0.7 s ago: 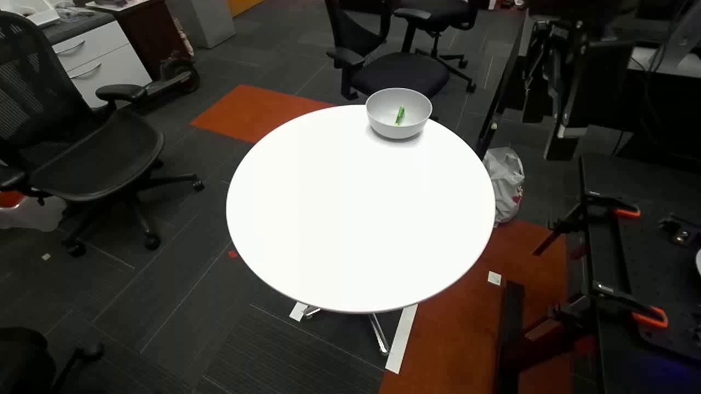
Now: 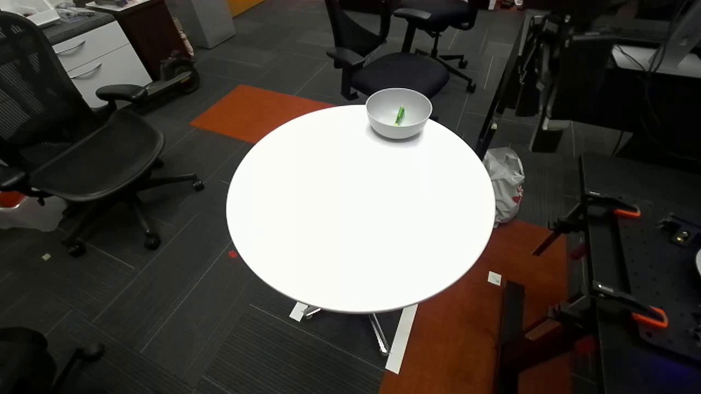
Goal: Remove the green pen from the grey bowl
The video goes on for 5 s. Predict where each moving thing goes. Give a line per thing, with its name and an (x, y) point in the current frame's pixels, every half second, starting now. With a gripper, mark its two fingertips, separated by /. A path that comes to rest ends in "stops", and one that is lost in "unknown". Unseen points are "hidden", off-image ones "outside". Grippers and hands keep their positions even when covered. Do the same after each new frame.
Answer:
gripper: (522, 116)/(540, 149) (475, 71)/(455, 90) (450, 56)/(414, 64) (446, 44)/(405, 45) (444, 46)/(402, 46) (440, 65)/(399, 63) (424, 85)/(387, 82) (421, 97)/(386, 93) (421, 108)/(388, 105) (420, 117)/(391, 115) (411, 122)/(401, 121)

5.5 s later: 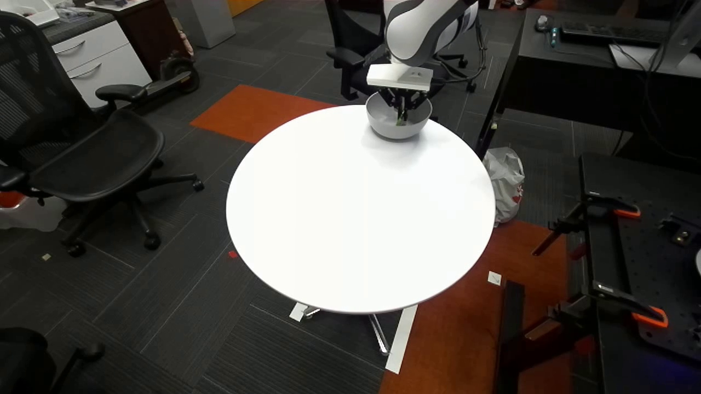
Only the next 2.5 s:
green pen: (401, 114) (393, 89) (396, 121) (400, 156) (408, 184) (418, 210)
gripper: (405, 118)/(401, 117) (396, 88)/(392, 87) (391, 90)/(386, 89) (395, 144)/(390, 144) (415, 192)/(410, 192) (420, 202)/(408, 203)

